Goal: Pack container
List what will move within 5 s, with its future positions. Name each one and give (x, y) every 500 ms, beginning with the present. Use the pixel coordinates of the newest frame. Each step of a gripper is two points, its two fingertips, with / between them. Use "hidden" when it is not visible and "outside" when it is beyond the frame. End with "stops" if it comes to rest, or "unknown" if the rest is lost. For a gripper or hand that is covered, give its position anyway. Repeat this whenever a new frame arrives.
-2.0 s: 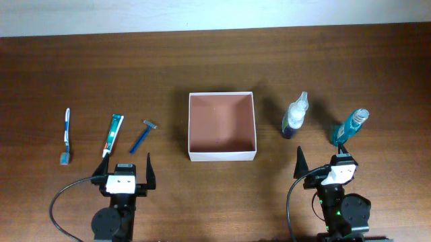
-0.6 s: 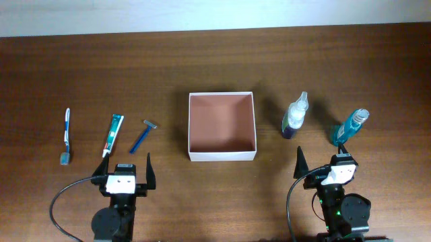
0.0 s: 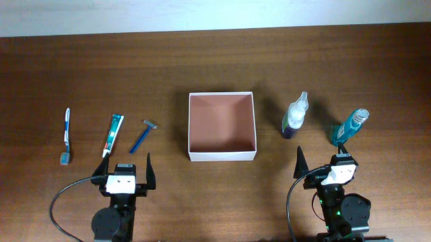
clear soap pump bottle: (294, 117) (294, 117) (294, 117) (294, 117) (294, 117) (294, 117) (294, 117) (294, 117) (294, 117) (297, 116) (271, 88)
robot's left gripper: (110, 154)/(147, 154) (111, 156)/(147, 156) (98, 139)/(138, 138) (102, 140)/(142, 141) stops
robot's right gripper: (300, 148)/(335, 145) (297, 151)/(330, 149) (305, 128)/(342, 128) (303, 114)/(341, 117) (285, 106)/(318, 108) (280, 110)/(313, 113) (283, 111)/(309, 114) (288, 112)/(304, 114) (291, 112)/(301, 113) (296, 112)/(299, 112) (286, 87)/(290, 87)

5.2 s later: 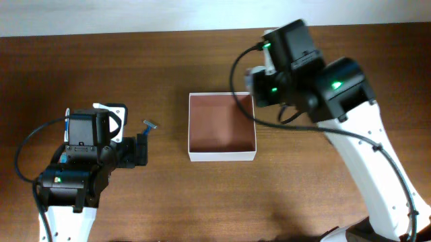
clear soap pump bottle: (260, 77) (228, 89) (215, 105) (206, 115) stops
robot's right gripper: (260, 85)/(264, 84) (226, 96)/(230, 95) (211, 108)/(214, 108) (203, 109)/(213, 108) (197, 108)/(215, 107) (201, 107)/(219, 104) (322, 76)/(359, 88) (357, 103)/(390, 120) (341, 117)/(370, 130) (341, 124)/(355, 130) (344, 124)/(351, 128)

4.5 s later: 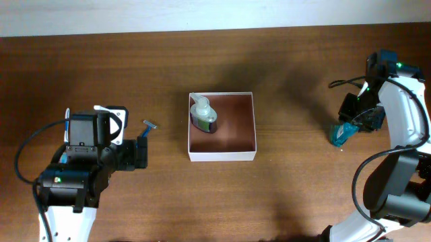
teal mouthwash bottle: (349, 128) (349, 128) (326, 99) (258, 95) (242, 103) (242, 116) (246, 132) (246, 134) hidden hidden hidden
robot's right gripper: (342, 124)/(355, 130) (344, 124)/(351, 128) (323, 101)/(332, 102) (253, 102)/(262, 101) (233, 106)/(241, 105) (233, 106)/(248, 105) (233, 109)/(251, 106) (265, 100)/(292, 98) (240, 144)/(273, 140) (233, 142)/(266, 138) (237, 151)/(262, 150)

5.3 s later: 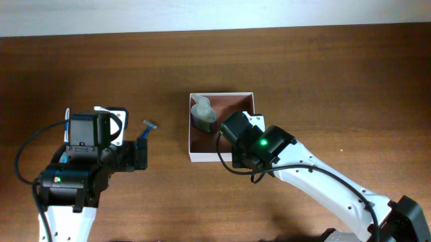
white open box: (222, 127) (222, 127) (222, 127) (222, 127) (222, 127) (222, 127) (225, 126) (231, 125) stops
robot's right gripper: (241, 155)/(258, 154) (243, 154)/(256, 154) (244, 154)/(255, 154) (243, 155)/(255, 154) (245, 153)/(254, 153) (247, 150)/(253, 150) (247, 122)/(253, 121) (253, 110)/(259, 109) (245, 102)/(250, 100) (247, 98)/(255, 96) (244, 101)/(261, 97)

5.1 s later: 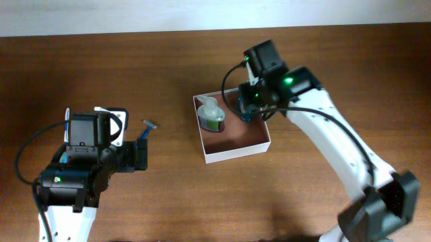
clear soap pump bottle: (211, 115) (211, 115) (211, 115) (209, 114) (209, 114) (208, 113) (205, 112) stops
white open box: (232, 124) (232, 124) (232, 124) (229, 125) (229, 126) (228, 126) (223, 125) stops
robot's right gripper: (246, 95)/(264, 90) (307, 110)/(307, 110) (276, 138)/(276, 138) (264, 143)/(265, 143) (263, 124)/(265, 124) (260, 129)/(260, 129) (256, 128)/(256, 128) (256, 123)/(256, 123) (255, 116)/(255, 116) (254, 114)/(255, 114) (253, 112)/(253, 112)

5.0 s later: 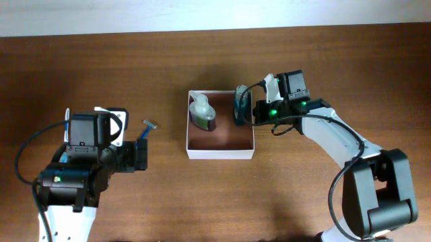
blue razor: (143, 136) (143, 136) (143, 136) (143, 136) (143, 136) (143, 136) (143, 136) (140, 137) (149, 133) (166, 125) hidden
robot's left gripper: (105, 146)/(143, 147) (105, 146)/(143, 147) (105, 137)/(144, 138) (113, 108)/(149, 110) (124, 128)/(152, 132) (129, 135)/(156, 139) (136, 138)/(148, 140) (141, 140)/(143, 140) (140, 142)/(142, 142) (172, 105)/(174, 107) (208, 123)/(209, 125)
robot's right gripper: (253, 112)/(253, 112) (260, 116)/(274, 116) (341, 122)/(377, 138) (331, 155)/(368, 171) (326, 157)/(364, 171) stops

